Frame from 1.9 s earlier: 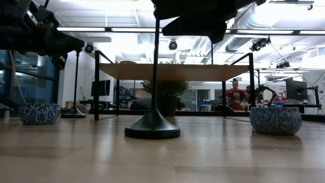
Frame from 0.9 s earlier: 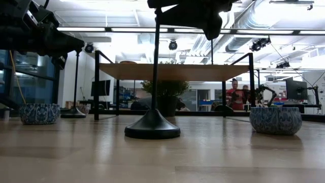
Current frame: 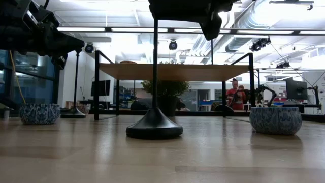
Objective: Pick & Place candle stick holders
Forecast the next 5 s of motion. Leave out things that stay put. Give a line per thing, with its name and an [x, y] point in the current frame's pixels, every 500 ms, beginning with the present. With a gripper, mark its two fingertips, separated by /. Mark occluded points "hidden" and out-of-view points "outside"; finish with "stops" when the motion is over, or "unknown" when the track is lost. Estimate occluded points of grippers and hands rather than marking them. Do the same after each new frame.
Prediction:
black candlestick holder: [155, 71] [162, 34] [197, 19] [202, 24] [201, 33] [196, 42] [195, 44] stops
robot's right gripper: [152, 11]/[153, 13] outside outside outside [198, 12]/[199, 12] [194, 25]/[195, 25] [194, 28]/[195, 28] [194, 28]/[195, 28] [190, 29]/[191, 29] [192, 29]/[193, 29] [189, 30]/[190, 30]

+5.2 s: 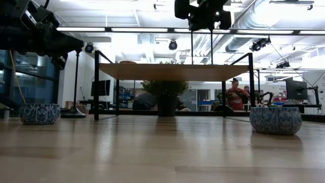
robot's right gripper: [189, 30]/[190, 31] [190, 29]/[191, 30] [190, 30]/[191, 30] [189, 30]/[193, 31] [187, 29]/[194, 30] [186, 25]/[193, 26] [187, 16]/[194, 17] [207, 7]/[209, 15] [274, 21]/[267, 34] [307, 46]/[305, 59] [301, 70]/[307, 81]

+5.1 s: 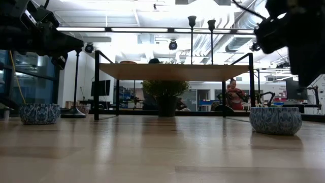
blue patterned ceramic bowl: [276, 121] [276, 121] [276, 121] [276, 121] [276, 121] [276, 121] [276, 121] [276, 121] [276, 119] [274, 112] [269, 95]
robot's right gripper: [296, 76]/[303, 86] [282, 90]/[290, 95] [286, 103]/[293, 105] [287, 108]/[295, 111] [287, 113]/[295, 114] [284, 113]/[292, 115] [283, 114]/[291, 116] [280, 115]/[288, 117] [282, 116]/[288, 117] [285, 116]/[285, 116] [280, 101]/[280, 101]

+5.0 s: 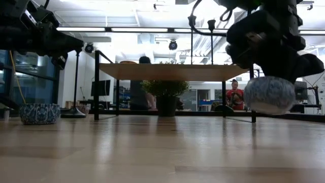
blue patterned ceramic bowl: [269, 95] [239, 37] [180, 16] [151, 33] [148, 43] [146, 54] [147, 57] [148, 59] [148, 61] [148, 63] [147, 64]
robot's right gripper: [280, 101]/[280, 101] [248, 51]/[248, 51] [191, 27]/[191, 27] [158, 39]/[158, 39] [160, 47]/[160, 47] [157, 57]/[157, 57] [156, 63]/[156, 63] [158, 63]/[158, 63] [159, 65]/[159, 65] [156, 66]/[159, 67] [154, 65]/[160, 67]

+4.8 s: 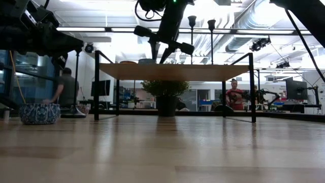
robot's right gripper: [155, 65]/[159, 67] [155, 60]/[160, 62] [152, 53]/[157, 55] [155, 59]/[155, 59] [152, 64]/[152, 64] [153, 66]/[154, 66] [155, 61]/[155, 61] [171, 35]/[171, 35] [200, 29]/[200, 29] [238, 30]/[237, 35] [236, 24]/[233, 32]

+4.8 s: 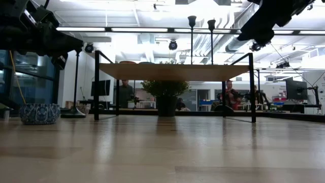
black candlestick holder: [75, 80] [75, 80] [75, 80] [75, 80] [75, 80] [75, 80] [75, 80] [76, 80] [75, 81] [80, 81] [91, 80]
robot's left gripper: [83, 44]/[82, 44] [84, 44]/[84, 44] [83, 38]/[83, 38] [72, 29]/[72, 27] [75, 49]/[78, 46] [76, 54]/[81, 54] [80, 53]/[84, 53] [81, 51]/[85, 50] [82, 51]/[84, 50] [83, 51]/[83, 51] [84, 54]/[84, 54]
robot's right gripper: [241, 33]/[238, 39] [233, 20]/[231, 28] [231, 22]/[230, 30] [230, 25]/[229, 32] stops

